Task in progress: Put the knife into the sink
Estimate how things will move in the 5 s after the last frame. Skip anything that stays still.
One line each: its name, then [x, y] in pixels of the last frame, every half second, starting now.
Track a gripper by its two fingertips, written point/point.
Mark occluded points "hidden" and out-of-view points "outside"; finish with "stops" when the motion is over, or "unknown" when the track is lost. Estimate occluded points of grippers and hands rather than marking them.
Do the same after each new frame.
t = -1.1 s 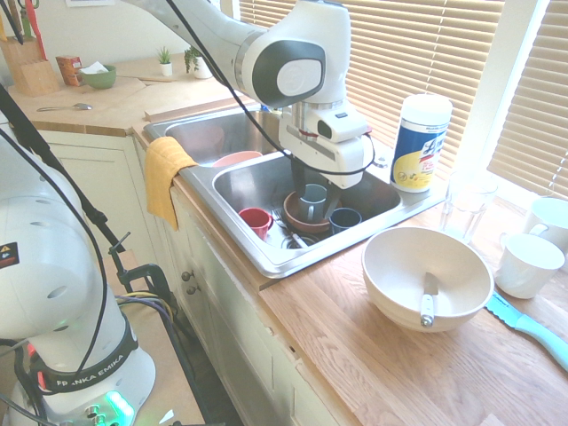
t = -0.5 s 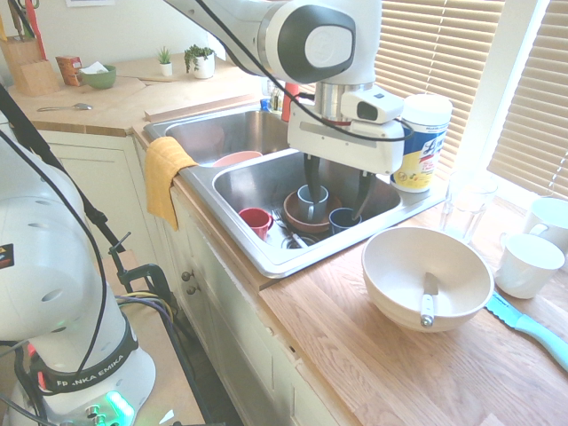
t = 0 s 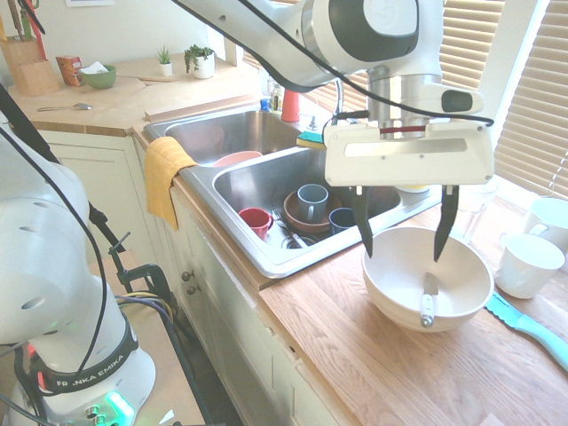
knife with pale handle: [429, 299] [429, 299] [429, 299] [428, 299] [426, 292] [432, 270] [403, 227] [373, 183] [345, 156] [324, 175] [319, 199]
gripper: [431, 248]/[371, 244] [460, 302]/[392, 295] [457, 323]/[390, 314] [443, 325]/[400, 319] [430, 318]/[419, 317] [442, 276]/[434, 276] [401, 182]/[395, 182] [352, 172]/[350, 171] [322, 180]/[320, 178] [299, 201]/[297, 199] [296, 219]/[294, 218]

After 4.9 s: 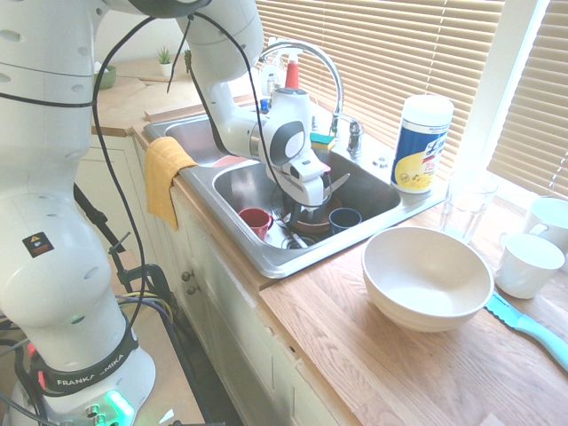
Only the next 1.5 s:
knife with pale handle: [318, 197] [325, 212] [324, 214] [312, 223]
gripper: [295, 218]/[293, 216] [303, 231]/[302, 230] stops

